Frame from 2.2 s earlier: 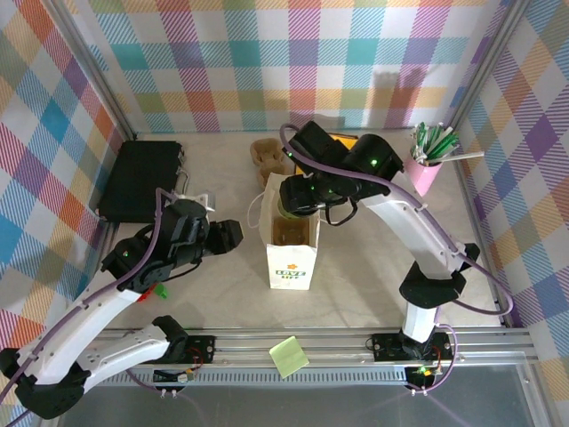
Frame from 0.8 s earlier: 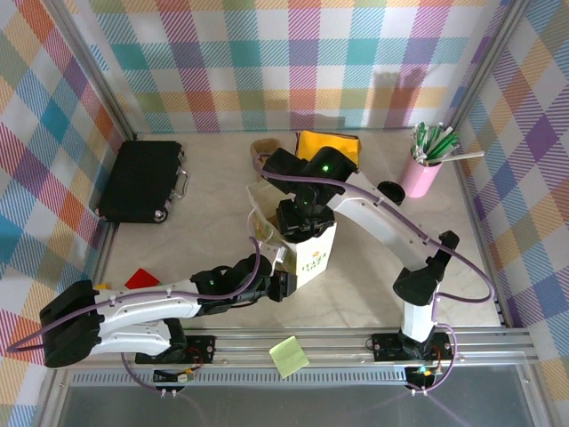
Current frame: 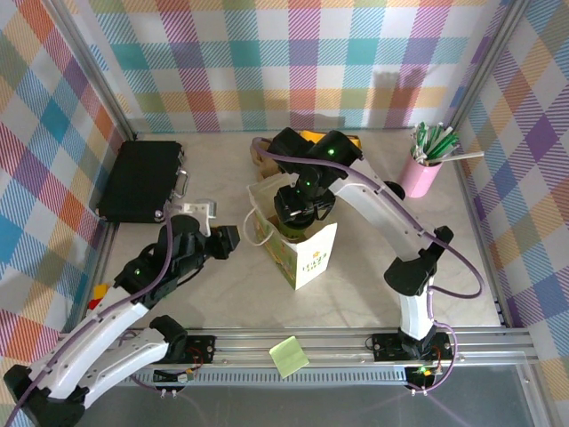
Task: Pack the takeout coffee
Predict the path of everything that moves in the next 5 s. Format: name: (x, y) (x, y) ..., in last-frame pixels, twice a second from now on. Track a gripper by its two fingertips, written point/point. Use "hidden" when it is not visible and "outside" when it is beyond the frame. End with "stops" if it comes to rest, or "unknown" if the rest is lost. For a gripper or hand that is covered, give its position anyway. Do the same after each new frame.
white paper bag with handles: (293, 234) (298, 235) (302, 235) stops
green coffee cup with black lid: (293, 228) (298, 230) (303, 232) (305, 235) (306, 237) (305, 239) hidden hidden hidden hidden hidden
robot's left gripper: (228, 229)/(237, 229) (247, 204)/(255, 202) (262, 199)/(269, 197) (252, 192)/(259, 191) (240, 198)/(248, 198) (236, 206)/(245, 205) (233, 210)/(242, 210) stops
robot's right gripper: (288, 215)/(311, 207) (287, 222)/(309, 214) (291, 223)/(314, 216) (295, 227)/(318, 220) (298, 233)/(321, 226) (299, 240)/(321, 233) (296, 241)/(318, 234) (297, 243)/(318, 236) (296, 243)/(318, 236) (297, 246)/(318, 239) (296, 247)/(317, 241)

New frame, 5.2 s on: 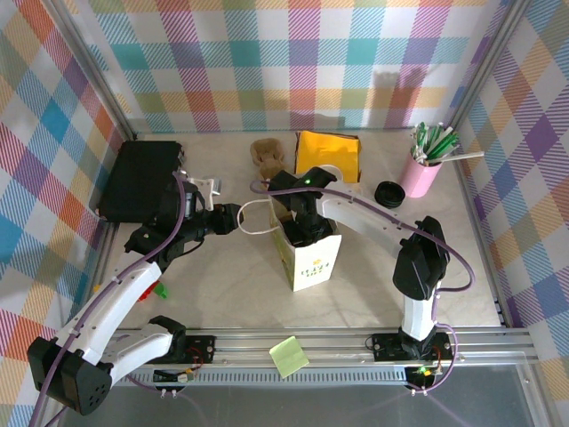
robot's right gripper: (297, 249)/(317, 242) (297, 250)/(318, 244) (297, 251)/(318, 245) (297, 252)/(317, 246) (296, 252)/(317, 246) (297, 253)/(317, 247) (297, 253)/(317, 247) (295, 253)/(319, 246) (292, 247)/(319, 240) (292, 242)/(320, 234) (289, 230)/(321, 223)

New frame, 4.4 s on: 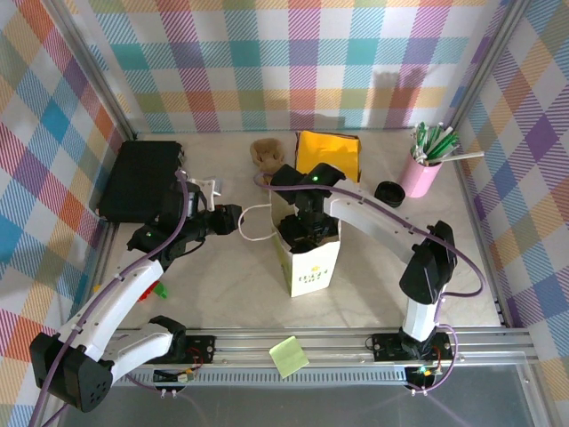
robot's left gripper: (232, 213)/(242, 212) (232, 213)/(242, 213) (232, 213)/(242, 213) (232, 212)/(242, 211) (226, 202)/(237, 201) (216, 196)/(228, 194) (209, 193)/(222, 191) (214, 180)/(227, 179) (220, 182)/(232, 181) (225, 183)/(237, 183) (225, 183)/(237, 184)
robot's right gripper: (293, 244)/(321, 237) (290, 233)/(321, 226) (288, 217)/(321, 211) (301, 195)/(335, 189) (349, 166)/(384, 167) (392, 146)/(425, 152) (421, 135)/(441, 142) (433, 129)/(450, 137) (450, 129)/(463, 137) (446, 132)/(456, 138) (445, 131)/(454, 137)

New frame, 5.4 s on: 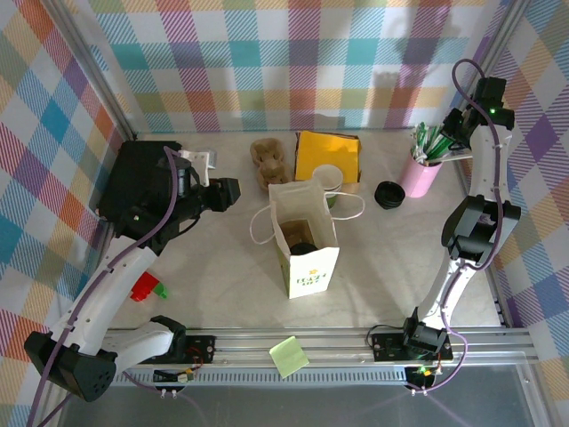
green wrapped straw: (434, 153) (424, 144) (413, 135) (381, 148) (316, 192) (296, 213) (297, 224) stops
robot's right gripper: (448, 132)/(452, 134) (450, 135)/(451, 135) (456, 117)/(456, 117) (403, 107)/(404, 107) (334, 153)/(334, 153) (298, 190)/(298, 190) (299, 166)/(320, 159) (347, 134)/(365, 137) (343, 143)/(358, 146) (336, 156)/(352, 158) (334, 164)/(351, 165)

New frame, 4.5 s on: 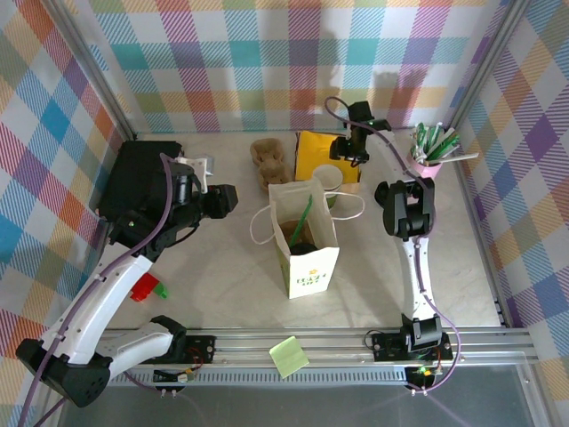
yellow napkin: (327, 157) (326, 156) (325, 156) (324, 156) (323, 156) (323, 156) (326, 155) (331, 136) (335, 103) (313, 120) (286, 158)
robot's left gripper: (222, 192)/(234, 192) (225, 193)/(237, 193) (221, 192)/(233, 191) (219, 194)/(232, 193) (219, 194)/(232, 193) (219, 193)/(231, 192) (219, 194)/(231, 193) (217, 196)/(229, 195) (218, 196)/(230, 195) (237, 195)/(248, 194) (247, 195)/(257, 194)
robot's right gripper: (336, 156)/(352, 158) (334, 164)/(350, 165) (339, 163)/(345, 164) (335, 159)/(346, 160) (329, 155)/(348, 155) (329, 162)/(346, 161) (336, 160)/(345, 159) (343, 137)/(344, 137) (351, 104)/(353, 104) (341, 110)/(342, 111) (302, 164)/(302, 165)

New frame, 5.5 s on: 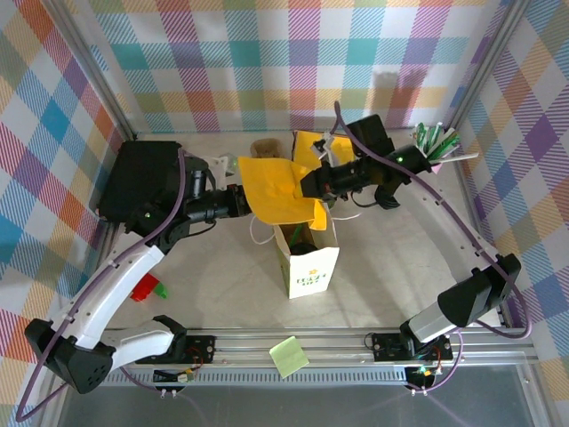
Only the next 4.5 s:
yellow napkin: (281, 191) (293, 222) (300, 222) (303, 225) (303, 228) stops
robot's left gripper: (254, 197)/(264, 195) (260, 200)/(269, 198) (260, 200)/(269, 199) (252, 200)/(261, 199) (250, 200)/(260, 198) (222, 186)/(241, 184) (157, 176)/(197, 169) (139, 216)/(172, 204) (155, 221)/(186, 211) (172, 218)/(202, 212)
robot's right gripper: (296, 196)/(296, 196) (300, 219)/(301, 219) (306, 225)/(308, 225) (310, 225)/(314, 224) (296, 213)/(312, 209) (312, 181)/(342, 170) (400, 172)/(439, 177) (394, 209)/(425, 217) (382, 208)/(412, 210) (373, 208)/(401, 208)

